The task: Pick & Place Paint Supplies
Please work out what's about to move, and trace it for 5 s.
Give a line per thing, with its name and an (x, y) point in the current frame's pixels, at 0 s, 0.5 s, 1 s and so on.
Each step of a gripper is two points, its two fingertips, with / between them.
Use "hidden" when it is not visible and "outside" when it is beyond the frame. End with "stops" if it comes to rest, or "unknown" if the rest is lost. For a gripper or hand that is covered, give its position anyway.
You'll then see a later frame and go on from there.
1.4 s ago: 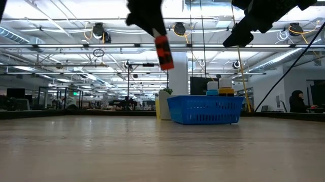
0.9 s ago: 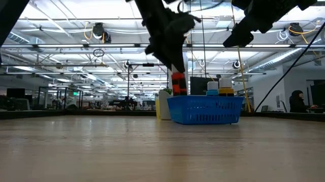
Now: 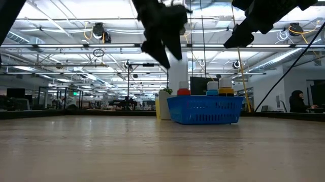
robot's left gripper: (170, 71)/(180, 63) (109, 10)/outside (83, 12)/outside (78, 49)/(73, 34) (72, 55)/(59, 42) stops
robot's right gripper: (231, 40)/(224, 50) (250, 5)/(240, 19) (260, 21)/(249, 33) (256, 34)/(247, 43) (256, 46)/(248, 53) (255, 61)/(249, 64) (253, 57)/(247, 61) stops

